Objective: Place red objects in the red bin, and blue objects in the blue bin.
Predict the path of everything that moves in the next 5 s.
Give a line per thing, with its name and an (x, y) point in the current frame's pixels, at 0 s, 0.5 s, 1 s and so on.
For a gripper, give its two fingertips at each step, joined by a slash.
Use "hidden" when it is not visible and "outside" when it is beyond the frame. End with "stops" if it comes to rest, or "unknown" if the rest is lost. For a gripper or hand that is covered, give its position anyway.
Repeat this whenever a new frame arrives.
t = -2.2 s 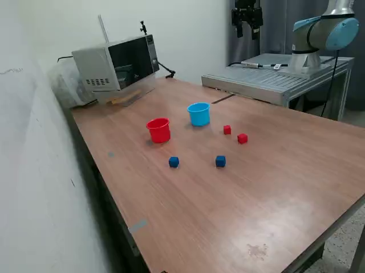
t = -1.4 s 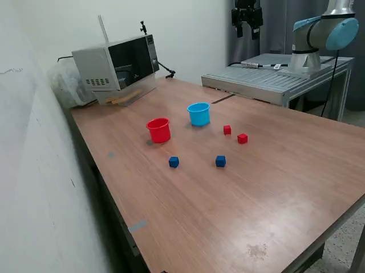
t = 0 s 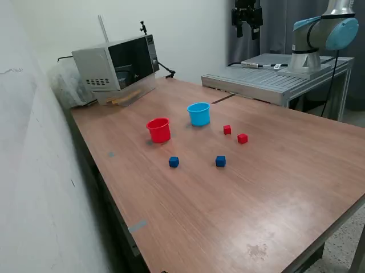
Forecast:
gripper: (241, 37)/(254, 39) (241, 37)/(255, 39) (242, 37)/(256, 38) (242, 36)/(256, 38) (241, 36)/(255, 37) (237, 35)/(253, 36) (229, 32)/(249, 34) (231, 66)/(253, 69) (235, 96)/(250, 100) (234, 103)/(245, 109) (231, 113)/(241, 120)

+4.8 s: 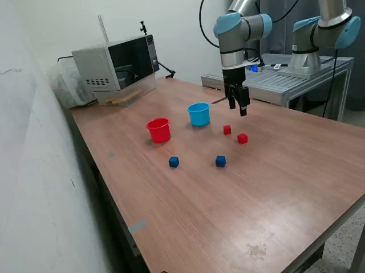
red cube: (227, 130) (227, 130) (227, 130) (227, 130) (228, 130) (216, 120) (197, 103) (177, 92) (165, 97) (160, 107) (159, 113)
gripper: (233, 109)/(243, 115) (227, 118)/(236, 126) (225, 120)/(233, 129) (228, 128)/(228, 128) (228, 128)/(228, 128) (220, 122)/(220, 122) (202, 103)/(202, 103) (178, 88)/(178, 88) (164, 92)/(164, 92) (161, 107)/(161, 107) (160, 114)/(160, 114)

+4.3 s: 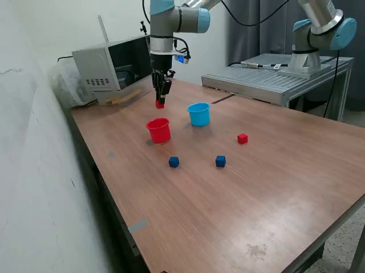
red cube: (160, 105) (160, 111) (159, 117) (159, 122) hidden hidden hidden hidden hidden hidden hidden
gripper: (161, 101)/(161, 101) (161, 112)/(161, 112) (159, 118)/(159, 118) (158, 118)/(158, 118) (153, 108)/(161, 117) (172, 103)/(184, 110) (218, 107)/(231, 113) (238, 117)/(254, 123) (243, 127)/(261, 133) (240, 133)/(257, 140) (237, 133)/(253, 141)

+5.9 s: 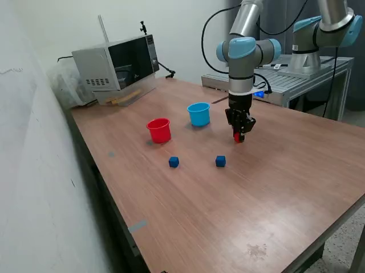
red cube: (239, 138) (218, 121) (179, 96) (161, 101) hidden hidden hidden hidden hidden hidden hidden
gripper: (239, 138)/(239, 138) (218, 121)/(218, 121) (177, 93)/(177, 93) (160, 101)/(160, 101) (156, 114)/(156, 114) (158, 118)/(158, 118) (157, 113)/(166, 123) (168, 118)/(189, 124) (201, 125)/(228, 126) (218, 125)/(245, 125) (226, 127)/(254, 125)

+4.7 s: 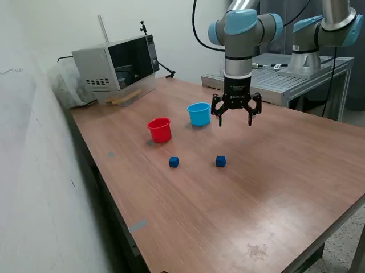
blue cube: (221, 161) (221, 161) (221, 161) (221, 161) (221, 161) (221, 161) (221, 161) (220, 161) (213, 153) (209, 131) (208, 108)
gripper: (222, 125)/(249, 124) (228, 131)/(256, 130) (226, 145)/(255, 146) (217, 152)/(245, 156) (214, 156)/(241, 160) (211, 156)/(239, 160) (211, 158)/(238, 162) (223, 164)/(223, 164) (211, 156)/(211, 156) (212, 132)/(212, 132) (211, 108)/(211, 108)

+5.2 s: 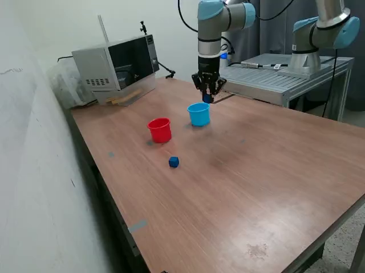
blue cube: (208, 98) (203, 94) (200, 96) (197, 98) (196, 100) hidden hidden hidden hidden hidden hidden
gripper: (208, 102)/(208, 102) (204, 96)/(204, 96) (197, 99)/(197, 99) (196, 102)/(196, 102) (196, 102)/(196, 102) (187, 97)/(202, 101) (184, 98)/(205, 101) (182, 119)/(207, 121) (174, 148)/(198, 151) (166, 157)/(191, 159) (164, 157)/(189, 160)

